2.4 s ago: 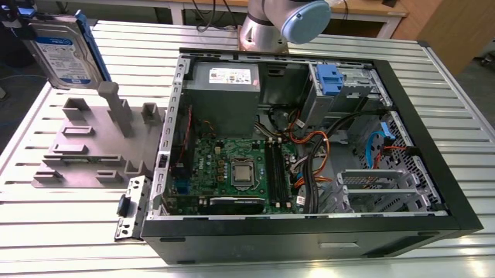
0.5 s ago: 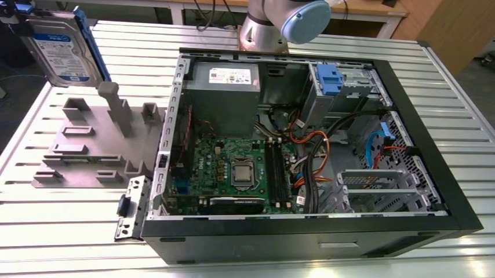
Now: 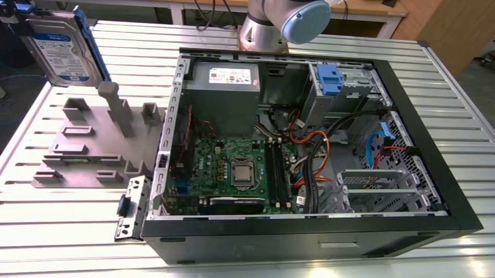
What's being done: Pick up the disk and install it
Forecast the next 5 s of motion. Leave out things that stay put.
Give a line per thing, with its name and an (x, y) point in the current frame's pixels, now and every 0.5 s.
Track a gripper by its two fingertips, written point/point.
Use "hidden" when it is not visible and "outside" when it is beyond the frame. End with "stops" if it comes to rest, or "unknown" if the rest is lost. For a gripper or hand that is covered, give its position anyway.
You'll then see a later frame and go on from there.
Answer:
hard disk in blue caddy: (67, 52) (66, 51) (66, 50) (66, 50) (63, 47) (60, 43) (59, 41) stops
gripper: (38, 30)/(30, 38) (38, 29)/(30, 38) (38, 29)/(30, 38) (38, 29)/(30, 37) (30, 16)/(21, 25) stops

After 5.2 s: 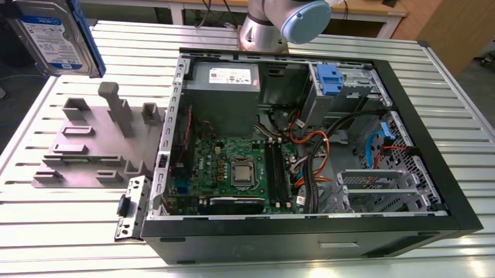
hard disk in blue caddy: (57, 39) (57, 38) (56, 37) (56, 36) (55, 36) (55, 35) (54, 35) (54, 34) (53, 33) (52, 30) (51, 29)
gripper: (28, 13)/(19, 22) (26, 11)/(17, 19) (26, 11)/(17, 19) (25, 10)/(16, 18) (25, 9)/(16, 18) (25, 9)/(16, 17) (25, 8)/(15, 16) (23, 6)/(14, 14) (23, 6)/(13, 14) (22, 4)/(13, 13) (20, 1)/(10, 9)

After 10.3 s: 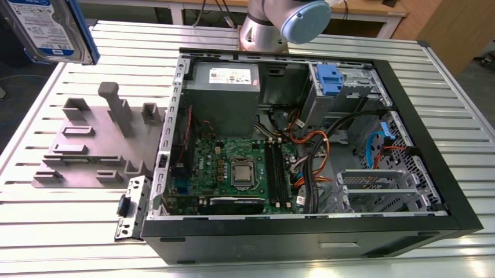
hard disk in blue caddy: (46, 22) (45, 21) (44, 19) (43, 17) (43, 17) (43, 16) (43, 16) (41, 14) (39, 10) (36, 7) (34, 3)
gripper: outside/(4, 1) outside outside outside outside outside outside outside outside outside outside

